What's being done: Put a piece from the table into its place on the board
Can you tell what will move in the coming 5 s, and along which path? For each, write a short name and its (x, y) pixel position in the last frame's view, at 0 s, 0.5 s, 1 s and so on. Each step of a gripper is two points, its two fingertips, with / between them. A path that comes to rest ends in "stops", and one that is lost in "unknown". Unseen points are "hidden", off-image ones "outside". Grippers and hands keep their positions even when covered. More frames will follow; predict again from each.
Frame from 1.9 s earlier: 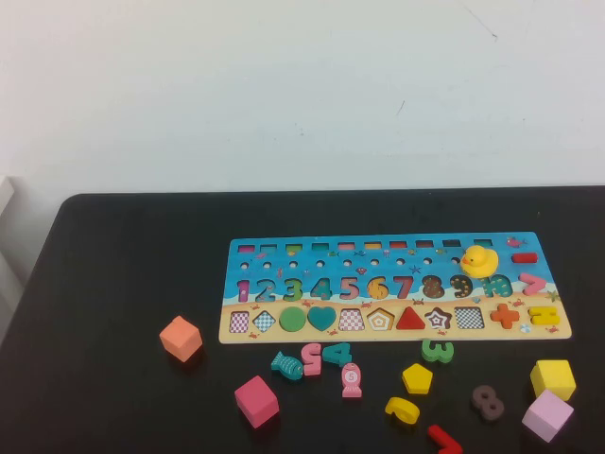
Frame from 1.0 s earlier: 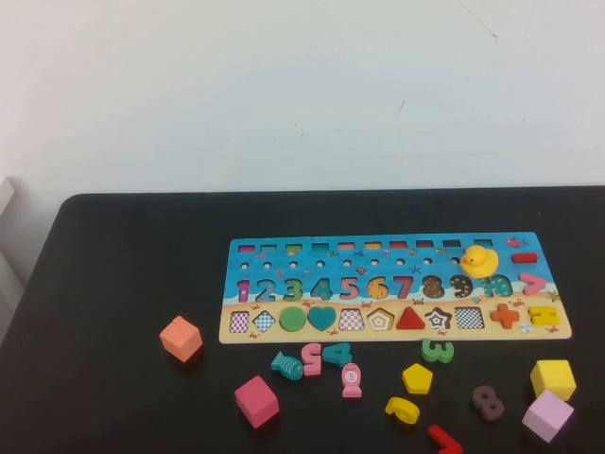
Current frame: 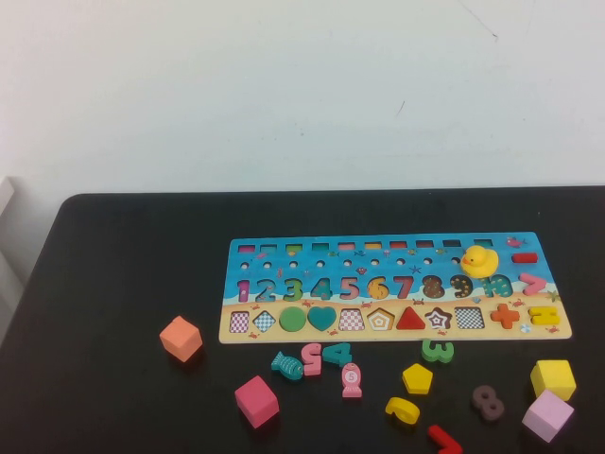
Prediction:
yellow pentagon piece: (417, 379) (417, 379) (417, 379) (417, 379) (417, 379) (417, 379) (417, 379) (417, 379) (418, 380) (414, 364) (399, 337)
robot's right gripper: outside outside outside outside outside (477, 332)/(478, 330) (415, 385)/(444, 363) (394, 384)/(426, 366) (404, 391)/(436, 372) (408, 389)/(433, 374) (375, 310)/(401, 297)

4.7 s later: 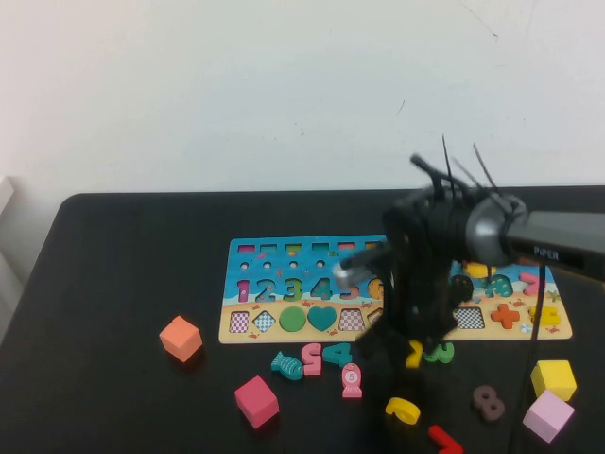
yellow pentagon piece: (410, 354) (391, 327) (382, 312) (387, 315) (383, 313) stops
robot's right gripper: (399, 365)/(424, 350) (370, 310)/(396, 297) (371, 332)/(397, 322) (376, 327)/(404, 318) (370, 323)/(397, 313) (369, 325)/(398, 314) (368, 322)/(398, 310) (372, 192)/(373, 191) (329, 48)/(332, 47) outside (492, 73)/(494, 71)

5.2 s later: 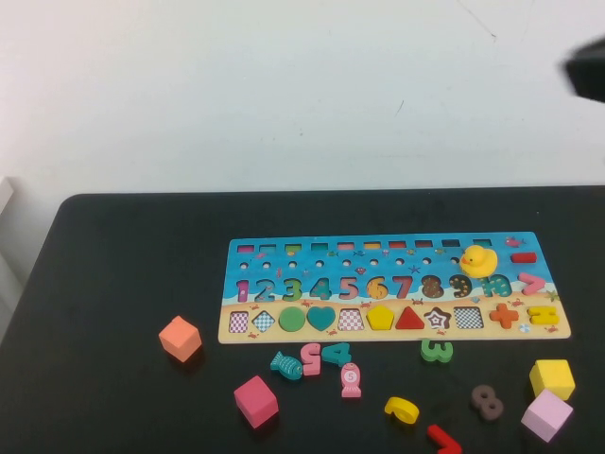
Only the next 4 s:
robot's right gripper: (574, 75)/(576, 72) outside outside outside outside stops

